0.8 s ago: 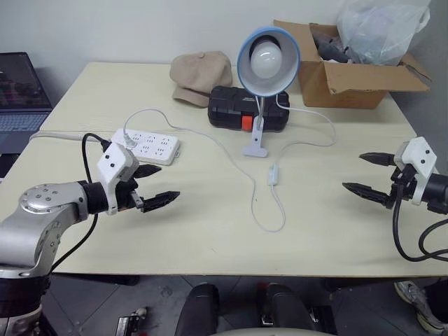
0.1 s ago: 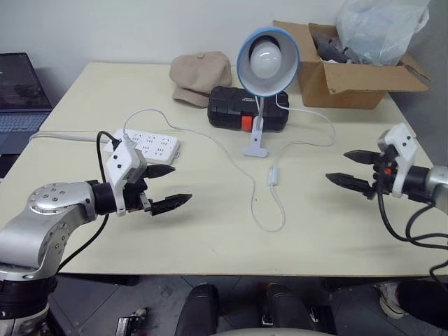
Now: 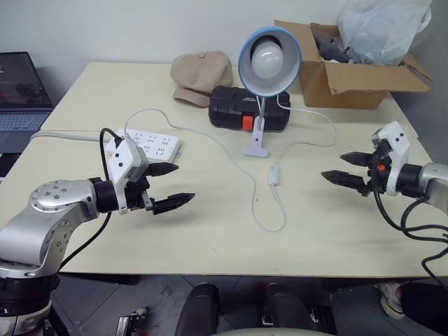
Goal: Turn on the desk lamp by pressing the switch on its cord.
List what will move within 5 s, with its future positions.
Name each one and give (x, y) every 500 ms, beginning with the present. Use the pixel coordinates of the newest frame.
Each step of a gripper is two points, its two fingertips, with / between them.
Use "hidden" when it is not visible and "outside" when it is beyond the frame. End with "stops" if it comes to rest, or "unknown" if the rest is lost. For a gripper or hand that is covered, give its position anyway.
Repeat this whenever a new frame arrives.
white inline cord switch: (273, 175) (273, 175) (273, 175) (271, 175) (269, 175) (274, 172) (279, 162) (273, 160) (266, 166) (263, 168) (261, 168)
left gripper: (179, 167)/(195, 195) (206, 181)/(218, 210) (209, 182)/(221, 213) (209, 184)/(220, 214) (208, 183)/(218, 212) (206, 176)/(218, 204) (220, 155)/(231, 182) (248, 160)/(257, 181) (259, 167)/(268, 182) (260, 166)/(270, 177) (264, 168)/(272, 174)
right gripper: (339, 157)/(321, 174) (281, 172)/(279, 171) (271, 167)/(267, 164) (268, 167)/(263, 162) (266, 167)/(262, 165) (270, 165)/(268, 163) (276, 153)/(274, 151) (271, 150)/(268, 147) (263, 154)/(260, 152) (259, 156)/(256, 154) (258, 155)/(255, 153)

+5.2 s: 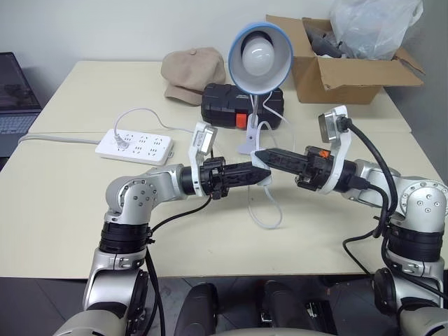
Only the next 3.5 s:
white inline cord switch: (261, 168) (260, 166) (265, 155) (273, 173) (272, 186) stops
left gripper: (265, 169)/(272, 173) (265, 168)/(272, 171) (253, 183)/(256, 196) (234, 203)/(240, 232) (226, 204)/(234, 237) (226, 207)/(234, 239) (211, 183)/(220, 214) (202, 169)/(212, 199)
right gripper: (258, 155)/(255, 153) (257, 153)/(254, 151) (264, 143)/(261, 141) (271, 164)/(269, 161) (270, 178)/(267, 175) (271, 171)/(267, 165) (316, 172)/(313, 193) (344, 173)/(340, 211)

